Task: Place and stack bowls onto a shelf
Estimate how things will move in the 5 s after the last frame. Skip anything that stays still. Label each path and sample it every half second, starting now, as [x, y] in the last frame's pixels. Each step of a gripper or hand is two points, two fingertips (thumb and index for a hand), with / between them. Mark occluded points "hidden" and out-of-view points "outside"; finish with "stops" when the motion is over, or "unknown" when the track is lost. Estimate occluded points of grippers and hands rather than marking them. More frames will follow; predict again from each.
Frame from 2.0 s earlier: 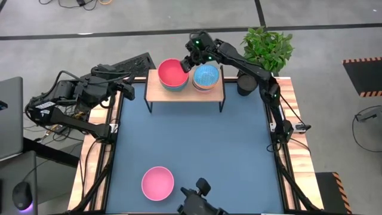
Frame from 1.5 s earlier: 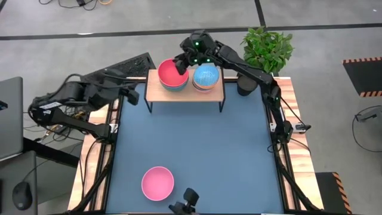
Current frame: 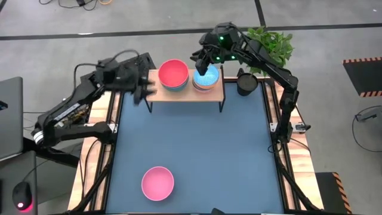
pink bowl: [158, 183] [158, 183] [158, 183] [158, 183] [156, 182] [154, 169] [156, 116] [156, 70] [167, 66] [170, 62] [177, 62]
robot's left gripper: [155, 82]/[157, 89] [139, 127]/[141, 133] [141, 153]/[144, 162] [152, 162]/[155, 171] [148, 166]/[152, 174] [147, 163]/[147, 163] [144, 105]/[144, 105] [137, 65]/[137, 65] [150, 55]/[150, 55] [154, 49]/[154, 49] [161, 50]/[162, 52]
robot's right gripper: [190, 58]/[193, 55] [190, 60]/[192, 57] [195, 68]/[197, 65] [195, 68]/[197, 65] [199, 73]/[200, 70] [199, 73]/[201, 70] [193, 71]/[195, 68] [178, 59]/[180, 54] [175, 62]/[178, 58] [182, 57]/[185, 53] [188, 49]/[188, 49]

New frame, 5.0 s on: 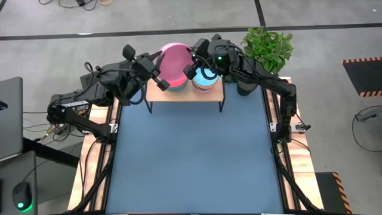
pink bowl: [177, 62] [176, 57] [174, 60] [172, 68] [172, 71] stops
robot's left gripper: [161, 50]/[162, 52] [143, 39]/[152, 46] [111, 31]/[122, 37] [111, 35]/[121, 41] [112, 36]/[123, 42] [130, 52]/[137, 58] [144, 74]/[147, 81] [136, 85]/[139, 91] [132, 96]/[136, 100] [142, 109]/[142, 114] [148, 120]/[147, 126]
robot's right gripper: [188, 49]/[188, 49] [189, 43]/[189, 43] [180, 52]/[180, 52] [182, 62]/[182, 62] [179, 64]/[183, 61] [187, 45]/[191, 41] [228, 60]/[229, 53] [234, 85]/[234, 78] [240, 94]/[240, 89] [246, 100]/[246, 96] [247, 102]/[247, 99]

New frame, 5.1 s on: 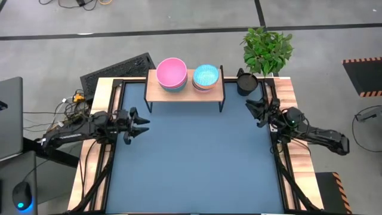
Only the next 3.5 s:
human hand: outside outside outside outside [3, 195]/[18, 190] [7, 194]/[22, 188] [11, 192]/[26, 187] [14, 191]/[29, 186]
robot's left gripper: [150, 123]/[148, 129] [150, 131]/[147, 138] [150, 131]/[148, 137] stops
robot's right gripper: [246, 103]/[246, 100] [239, 113]/[240, 109] [238, 117]/[239, 114] stops

